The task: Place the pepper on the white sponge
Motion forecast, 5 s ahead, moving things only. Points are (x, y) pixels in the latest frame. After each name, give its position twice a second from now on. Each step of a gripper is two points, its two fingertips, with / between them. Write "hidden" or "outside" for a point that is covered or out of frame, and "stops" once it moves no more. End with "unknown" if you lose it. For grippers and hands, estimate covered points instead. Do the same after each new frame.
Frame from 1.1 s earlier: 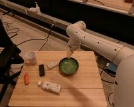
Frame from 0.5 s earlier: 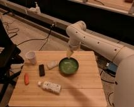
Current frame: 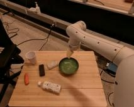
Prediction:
robot's right gripper: (70, 58)/(78, 51) (70, 58)/(78, 51) (70, 58)/(78, 51) (67, 55)/(76, 49) (55, 55)/(65, 49) (44, 57)/(55, 51) (43, 59)/(54, 53) (36, 68)/(46, 61) (29, 74)/(39, 65) (25, 79)/(35, 70) (22, 78)/(32, 70)

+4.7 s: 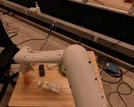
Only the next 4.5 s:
red pepper: (27, 79) (27, 79) (27, 79) (27, 79) (27, 79) (31, 75) (40, 68) (47, 64) (50, 63) (54, 62)
robot's right gripper: (23, 79)/(34, 70) (22, 78)/(32, 70) (20, 83)/(30, 75) (21, 84)/(29, 78) (27, 80)/(28, 79) (30, 74)/(31, 74) (40, 67)/(40, 67) (48, 63)/(49, 63) (48, 63)/(49, 63) (51, 62)/(57, 61)

